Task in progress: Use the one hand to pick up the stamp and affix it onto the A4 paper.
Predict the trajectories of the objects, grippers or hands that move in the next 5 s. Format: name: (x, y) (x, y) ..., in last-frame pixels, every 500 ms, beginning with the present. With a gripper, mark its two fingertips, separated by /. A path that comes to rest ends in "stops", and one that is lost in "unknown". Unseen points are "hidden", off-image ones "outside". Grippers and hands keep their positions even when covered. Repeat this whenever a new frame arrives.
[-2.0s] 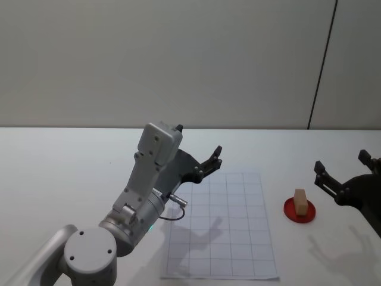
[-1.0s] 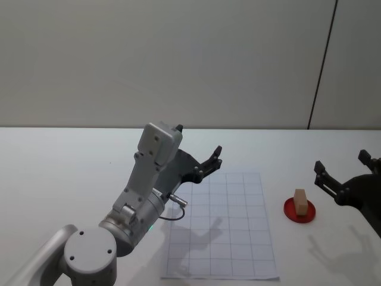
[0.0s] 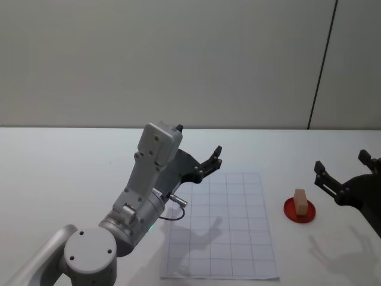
robot's right gripper: (317, 166)/(359, 154) (317, 166)/(359, 154) (314, 169)/(356, 160) (311, 174)/(353, 168) (309, 181)/(349, 174) (301, 183)/(339, 176) (294, 186)/(332, 180) (289, 190)/(326, 185) (289, 193)/(325, 189) (288, 196)/(324, 193) (285, 197)/(321, 194)

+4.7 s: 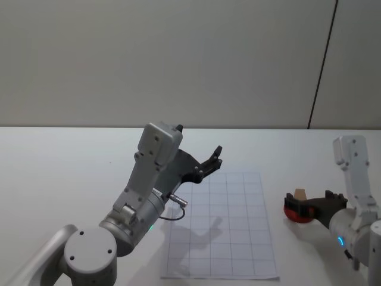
wooden stamp: (301, 202) (301, 202) (301, 202) (301, 202) (302, 202) (304, 201) (304, 202) (305, 203) (307, 205) (307, 202) (298, 186)
robot's right gripper: (287, 197)/(323, 193) (285, 197)/(321, 194) (284, 198)/(320, 195) (285, 199)/(317, 196) (293, 198)/(308, 197) (297, 198)/(305, 198) (297, 198)/(305, 198) (298, 202)/(306, 201) (300, 206)/(308, 205) (301, 204)/(309, 203) (298, 178)/(306, 177)

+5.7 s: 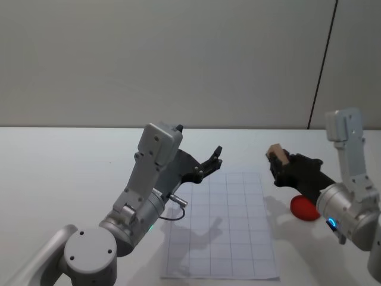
wooden stamp: (278, 157) (260, 174) (255, 183) (244, 185) (237, 191) (233, 196) (234, 198) (235, 201) (236, 203) (237, 202) (238, 194)
robot's right gripper: (270, 156)/(279, 154) (252, 175)/(259, 171) (247, 185)/(253, 180) (236, 187)/(242, 182) (229, 192)/(235, 188) (225, 197)/(231, 193) (226, 199)/(232, 195) (227, 203)/(233, 198) (229, 205)/(235, 200) (230, 205)/(236, 201) (230, 196)/(236, 191)

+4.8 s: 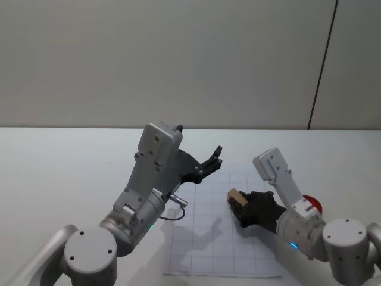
wooden stamp: (238, 200) (239, 185) (251, 174) (271, 174) (286, 181) (298, 188) (307, 193) (311, 194) (309, 195) stops
robot's right gripper: (231, 202)/(237, 197) (230, 186)/(236, 181) (240, 171)/(247, 168) (265, 174)/(273, 170) (279, 182)/(287, 179) (291, 189)/(299, 186) (301, 193)/(309, 192) (303, 191)/(312, 190) (303, 192)/(311, 191) (298, 192)/(311, 191) (289, 193)/(318, 190)

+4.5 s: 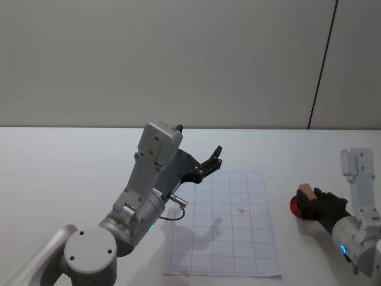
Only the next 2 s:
robot's right gripper: (298, 192)/(311, 191) (289, 193)/(318, 190) (295, 187)/(331, 182) (309, 174)/(348, 167) (316, 166)/(358, 155)

